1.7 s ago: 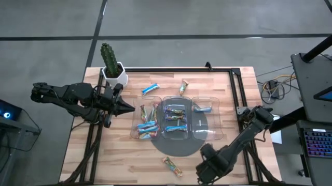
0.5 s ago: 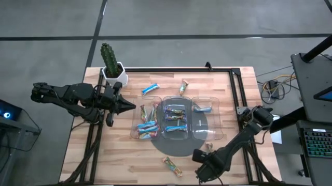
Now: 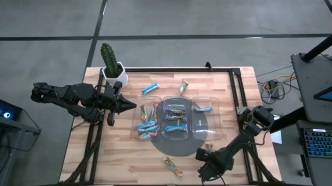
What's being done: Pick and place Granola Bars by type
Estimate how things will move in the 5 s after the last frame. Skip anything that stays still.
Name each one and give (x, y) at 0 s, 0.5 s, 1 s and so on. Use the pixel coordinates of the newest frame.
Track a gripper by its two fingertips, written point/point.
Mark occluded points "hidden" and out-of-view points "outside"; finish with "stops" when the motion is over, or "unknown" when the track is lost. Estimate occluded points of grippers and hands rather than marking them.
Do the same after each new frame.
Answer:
robot's right gripper: (215, 161)/(208, 158) (218, 159)/(211, 157) (216, 162)/(209, 159) (213, 161)/(210, 160) (209, 165)/(208, 164) (203, 164)/(202, 164) (204, 138)/(204, 136) (201, 121)/(201, 120) (205, 117)/(205, 116) (202, 112)/(202, 111) (201, 111)/(201, 111)

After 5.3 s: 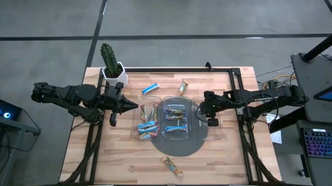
robot's left gripper: (138, 106)/(138, 106) (138, 101)/(138, 101) (132, 81)/(132, 82) (148, 63)/(152, 70) (153, 70)/(156, 75) (150, 80)/(154, 85) (148, 87)/(151, 92) (147, 86)/(150, 91) (150, 79)/(153, 84) (148, 77)/(149, 83) (148, 82)/(150, 86)
robot's right gripper: (200, 113)/(200, 110) (196, 109)/(196, 104) (194, 87)/(196, 83) (198, 78)/(199, 73) stops

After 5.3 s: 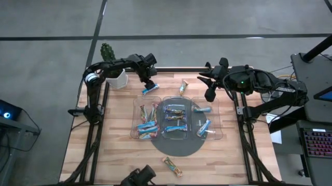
blue and gold granola bar: (150, 89) (150, 89) (150, 89) (150, 89) (150, 89) (150, 88) (160, 82) (172, 86) (184, 95) (194, 103) (202, 109)
robot's left gripper: (148, 84)/(151, 88) (152, 82)/(155, 86) (153, 84)/(156, 88) (152, 84)/(154, 88) (151, 85)/(153, 88) (151, 86)/(153, 88) (157, 78)/(159, 80) (176, 84)/(177, 86) (185, 89)/(186, 92) (198, 102)/(198, 104) (206, 106)/(206, 108)
robot's right gripper: (198, 76)/(199, 74) (198, 76)/(199, 74) (198, 76)/(199, 74) (198, 76)/(199, 74) (198, 76)/(199, 74) (198, 76)/(199, 74) (198, 76)/(199, 74) (201, 72)/(202, 70) (233, 74)/(233, 74) (242, 79)/(242, 79) (237, 81)/(237, 81)

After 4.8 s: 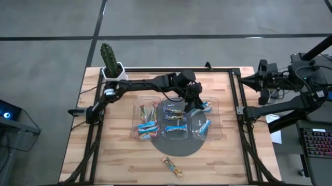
blue and gold granola bar: (200, 108) (203, 111) (203, 113) (202, 116) stops
robot's left gripper: (204, 106)/(204, 108) (208, 109)/(207, 111) (208, 110)/(208, 112) (207, 108)/(207, 113) (206, 95)/(206, 100) (199, 77)/(199, 78) (193, 71)/(193, 71) (186, 64)/(186, 64) (163, 68)/(163, 68) (144, 77)/(144, 77) (137, 79)/(137, 79)
robot's right gripper: (238, 81)/(238, 81) (237, 81)/(237, 81) (237, 81)/(237, 81) (237, 81)/(237, 81) (237, 81)/(237, 81) (235, 81)/(235, 81) (234, 82)/(234, 82) (230, 76)/(230, 76) (225, 74)/(225, 74) (212, 71)/(215, 67) (196, 75)/(197, 65)

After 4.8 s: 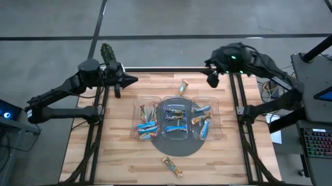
robot's left gripper: (138, 79)/(138, 79) (138, 80)/(138, 80) (139, 82)/(139, 82) (139, 82)/(139, 82) (138, 84)/(138, 84) (137, 86)/(137, 86) stops
robot's right gripper: (201, 71)/(205, 63) (195, 79)/(193, 71) (184, 75)/(185, 68) (178, 79)/(185, 77) (179, 81)/(186, 81) (177, 79)/(183, 80) (180, 89)/(187, 90) (178, 89)/(185, 90) (180, 90)/(186, 91) stops

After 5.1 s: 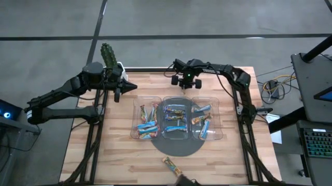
gold granola bar: (185, 86) (194, 82) (200, 88) (201, 107) (202, 126) stops
robot's left gripper: (137, 87)/(137, 87) (137, 87)/(137, 87) (137, 87)/(137, 87) (137, 87)/(137, 87) (138, 87)/(138, 87) (141, 86)/(141, 86) (142, 86)/(141, 88) (144, 90)/(142, 93) (158, 112)/(155, 117) (169, 130)/(164, 137) (168, 145)/(163, 151)
robot's right gripper: (182, 88)/(183, 89) (187, 79)/(188, 79) (207, 93)/(208, 92) (210, 110)/(210, 108) (211, 120)/(210, 115) (201, 114)/(201, 108) (198, 103)/(198, 95) (209, 94)/(209, 93) (221, 82)/(221, 81) (223, 81)/(223, 79) (221, 78)/(221, 77)

